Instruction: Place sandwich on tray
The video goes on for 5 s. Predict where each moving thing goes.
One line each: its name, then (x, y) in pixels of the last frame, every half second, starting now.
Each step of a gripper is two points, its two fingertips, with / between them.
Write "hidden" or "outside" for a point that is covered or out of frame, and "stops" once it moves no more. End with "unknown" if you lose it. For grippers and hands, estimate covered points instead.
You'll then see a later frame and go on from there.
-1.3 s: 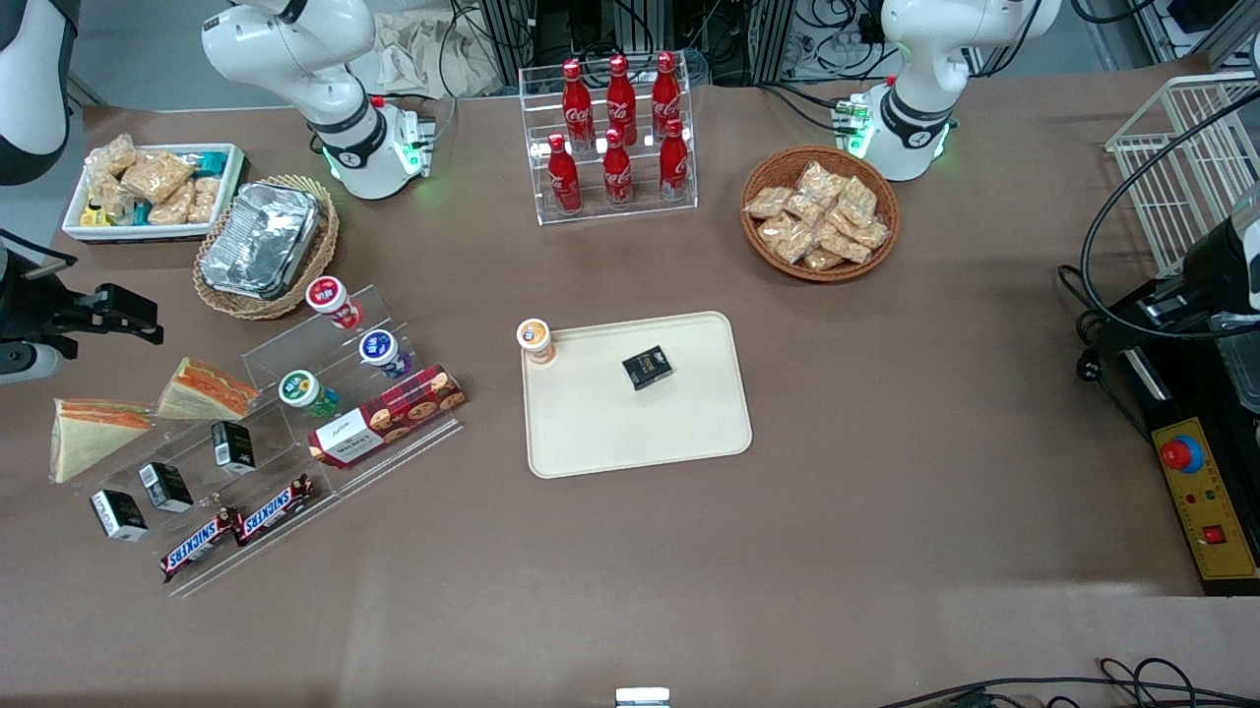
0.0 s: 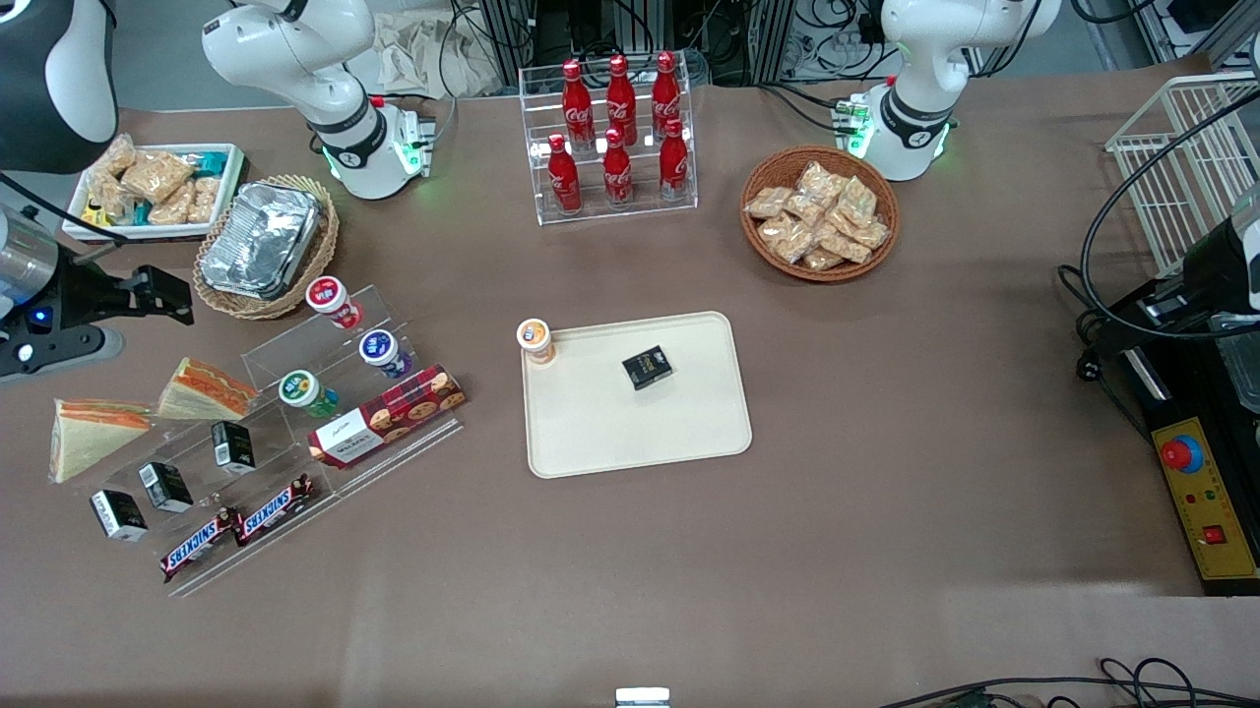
wrapped triangular sandwich: (92, 435) (92, 435) (92, 435) (92, 435) (92, 435) (92, 435) (92, 435) (96, 436) (58, 449) (152, 404) (319, 398)
gripper: (107, 339)/(187, 319) (54, 365)/(118, 313) (51, 392)/(87, 329) (67, 402)/(81, 339) (63, 413)/(69, 352) (69, 438)/(64, 381) (67, 437)/(54, 384) (98, 458)/(88, 418) (57, 466)/(56, 443) (130, 410)/(133, 393) (401, 367)/(403, 351)

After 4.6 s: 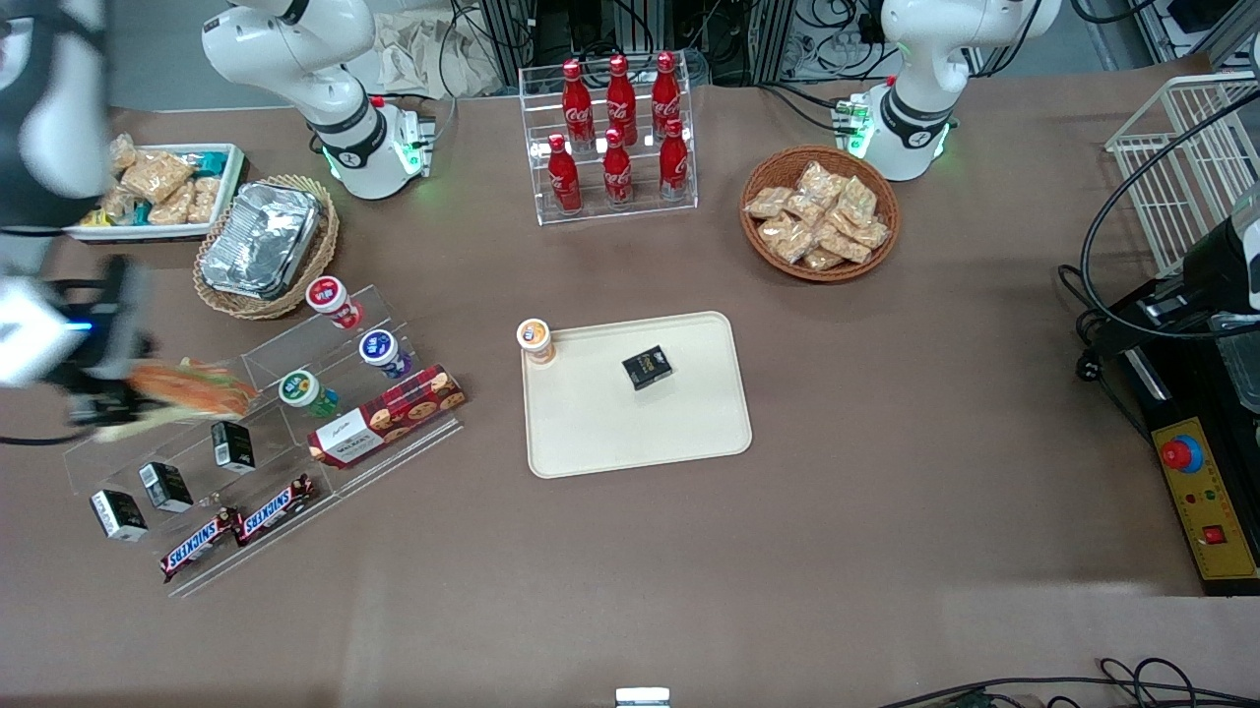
wrapped triangular sandwich: (167, 397) (342, 398) (517, 399) (580, 417) (602, 429) (613, 432) (621, 433) stops
gripper: (166, 406)/(169, 389) (430, 363)/(432, 347) (561, 398)/(561, 385) (602, 425)/(602, 413) (620, 435)/(620, 424) (623, 440)/(623, 421) (623, 451)/(624, 405) (618, 437)/(625, 387) (471, 412)/(513, 361) (181, 439)/(260, 410) (80, 379)/(160, 353)

